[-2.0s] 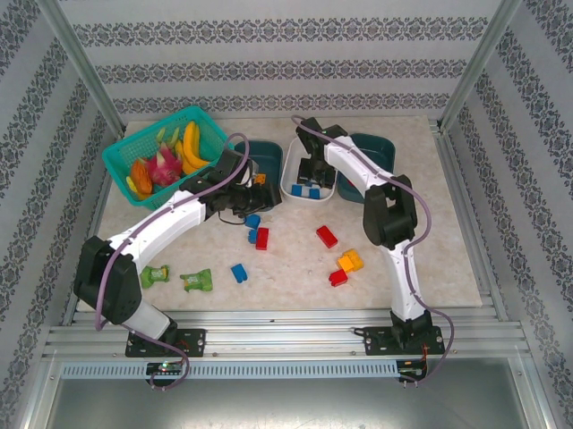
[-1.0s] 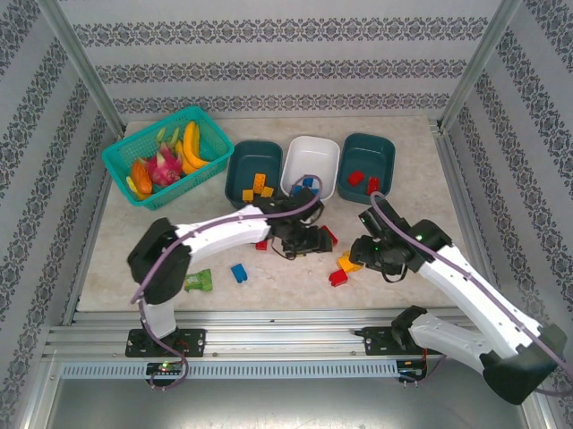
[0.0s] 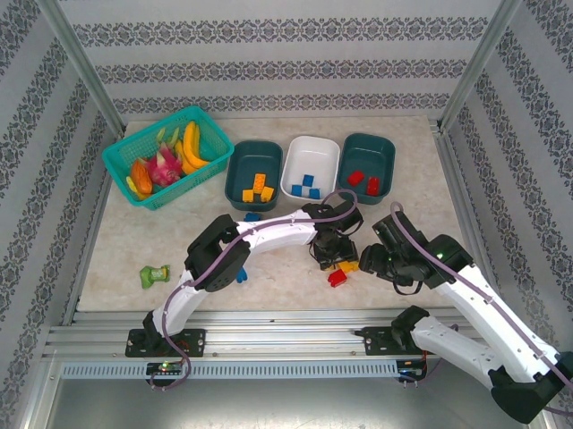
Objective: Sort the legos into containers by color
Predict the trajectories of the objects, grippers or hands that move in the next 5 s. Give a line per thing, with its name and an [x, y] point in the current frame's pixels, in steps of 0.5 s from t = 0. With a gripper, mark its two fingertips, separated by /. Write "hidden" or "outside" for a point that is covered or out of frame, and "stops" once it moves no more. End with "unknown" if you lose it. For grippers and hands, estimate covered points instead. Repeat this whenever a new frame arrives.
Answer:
small orange lego brick: [345, 265] [337, 264] [326, 262] [321, 259] hidden [242, 174] [242, 176] stops
robot's left gripper: [334, 268]/[351, 264] [326, 263]/[340, 261] [313, 262]/[331, 261] [314, 257]/[324, 256] [264, 196]/[275, 193] [236, 173]/[245, 171] [236, 178]/[250, 177] [230, 166]/[249, 163] [181, 222]/[206, 213] [161, 281]/[189, 270] [167, 286]/[194, 275]
robot's right gripper: [367, 263]/[386, 271] [365, 262]/[384, 269] [362, 260]/[381, 267] [359, 259]/[378, 265] [317, 227]/[333, 232] [287, 196]/[302, 202] [286, 193]/[301, 200] [281, 204]/[299, 207] [240, 266]/[262, 256] [230, 280]/[252, 270] [239, 275]/[248, 271]

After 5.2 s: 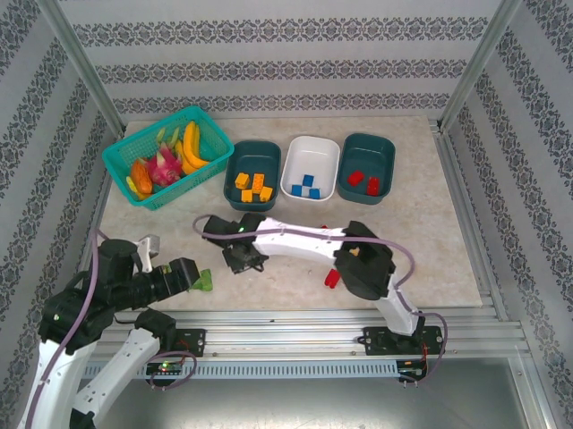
small red lego brick: [332, 278] [332, 278] [332, 278] [332, 278] [332, 278] [332, 278] [332, 278] [333, 256] [346, 198] [362, 161] [360, 163]
robot's left gripper: [174, 281]/[199, 271] [217, 223]/[240, 211] [243, 190]/[265, 178] [249, 183]/[272, 173] [248, 187]/[271, 178] [261, 243]/[285, 244] [261, 257]/[285, 261] [261, 256]/[284, 260] [286, 192]/[309, 189] [306, 172]/[329, 167] [307, 172]/[329, 166]
robot's right gripper: [242, 264]/[251, 260] [297, 181]/[308, 181] [297, 164]/[306, 166] [294, 169]/[308, 173] [303, 145]/[318, 149] [322, 253]/[346, 256] [324, 273]/[345, 283] [329, 272]/[337, 276] [350, 179]/[359, 183] [362, 153]/[370, 156] [354, 160]/[367, 167]

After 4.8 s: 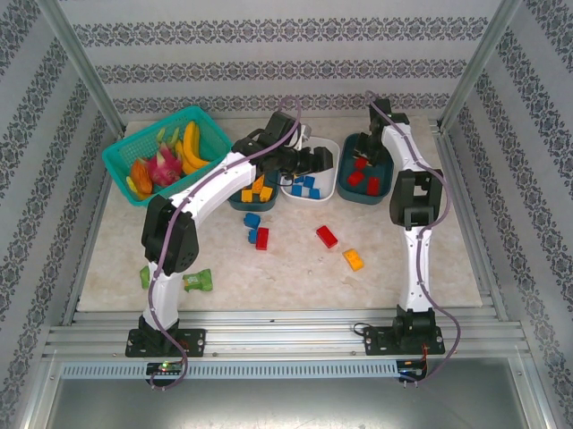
long orange lego brick: [353, 259] [353, 259] [353, 259] [353, 259] [353, 259] [352, 260] [350, 261] [321, 216] [268, 171] [263, 159] [265, 164]
robot's left gripper: [308, 171]/[330, 165] [304, 187]/[326, 180] [323, 232]/[346, 222] [333, 262]/[357, 251] [343, 265]/[362, 256] [344, 265]/[356, 259] [344, 263]/[353, 260] [317, 210]/[326, 206] [259, 167]/[268, 163] [261, 161]/[268, 157] [258, 165]/[272, 159]
robot's right gripper: [358, 158]/[366, 162] [357, 145]/[372, 153] [352, 188]/[371, 194] [358, 238]/[379, 244] [364, 249]/[384, 256] [365, 250]/[384, 257] [365, 250]/[384, 256] [374, 224]/[394, 230] [340, 189]/[356, 203] [324, 175]/[339, 189] [323, 178]/[339, 191]

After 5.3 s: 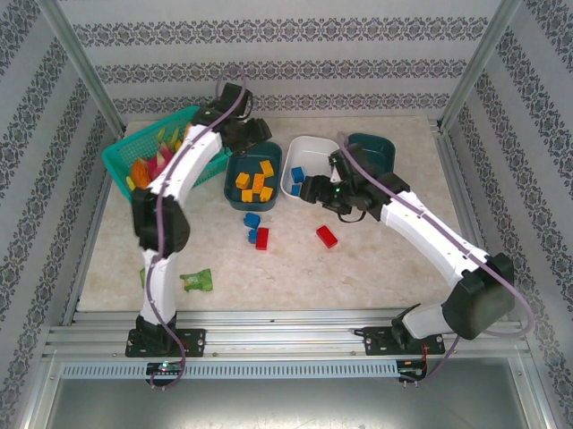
square blue lego brick: [252, 220] [252, 220] hidden [252, 220] [252, 220] [259, 223] [288, 234] [306, 241] [307, 243] [309, 245] [307, 233]
robot's left gripper: [248, 147]/[265, 138] [221, 206]/[240, 198] [195, 245]/[215, 236] [191, 250]/[211, 241] [191, 250]/[211, 241] [195, 249]/[214, 240] [219, 228]/[237, 219] [222, 228]/[240, 219] stops
robot's right gripper: [305, 194]/[323, 201] [302, 212]/[323, 211] [252, 225]/[274, 224] [240, 219]/[263, 220] [247, 217]/[261, 218] [258, 217]/[268, 218] [292, 196]/[302, 198] [289, 234]/[310, 236] [303, 249]/[328, 253] [302, 241]/[321, 251] [305, 241]/[316, 247]

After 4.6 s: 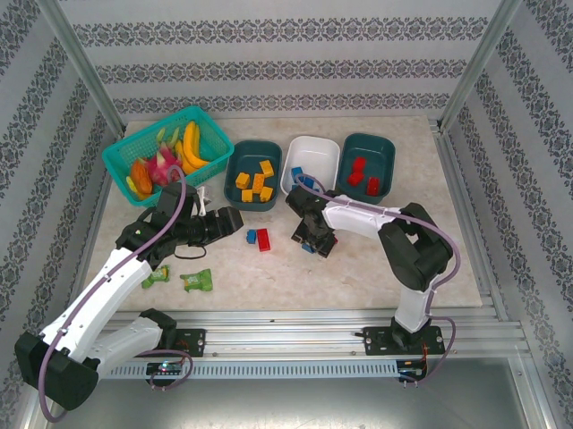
square blue lego brick: [309, 245] [306, 230] [309, 202] [312, 174] hidden hidden [314, 168] stops
long red lego brick: [327, 236] [327, 236] [327, 236] [327, 236] [327, 236] [327, 236] [327, 236] hidden hidden [368, 162] [371, 167]
robot's left gripper: [225, 230]/[243, 222] [224, 229]/[242, 221] [246, 192]/[265, 183] [260, 171]/[279, 163] [252, 189]/[271, 182] [240, 245]/[258, 240] [242, 253]/[259, 247] [241, 252]/[259, 246] [264, 210]/[282, 204] [304, 166]/[323, 160] [321, 148]/[340, 142]
robot's right gripper: [303, 242]/[320, 252] [304, 231]/[315, 237] [307, 157]/[318, 163] [308, 168]/[322, 175] [306, 141]/[330, 149] [323, 230]/[347, 227] [321, 244]/[341, 239] [321, 243]/[330, 240] [345, 190]/[355, 190] [371, 162]/[379, 164] [371, 169]/[379, 171]

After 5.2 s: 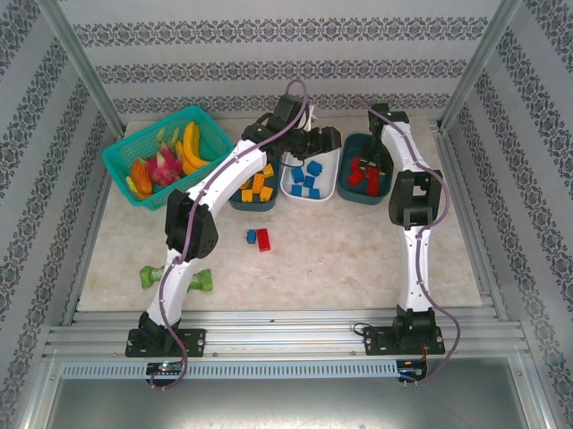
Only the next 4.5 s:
robot's left gripper: [320, 151]/[339, 145] [276, 177]/[298, 171] [240, 236]/[259, 235] [242, 238]/[257, 239] [243, 237]/[256, 238] [244, 235]/[253, 237] [244, 236]/[253, 238] [242, 232]/[248, 234] [269, 182]/[276, 183] [307, 174]/[314, 174]
robot's right gripper: [367, 169]/[380, 173] [349, 146]/[366, 150] [304, 237]/[319, 238] [299, 241]/[313, 244] [297, 238]/[312, 240] [297, 238]/[312, 241] [296, 236]/[311, 239] [299, 227]/[313, 230] [325, 186]/[345, 196] [333, 170]/[353, 187]

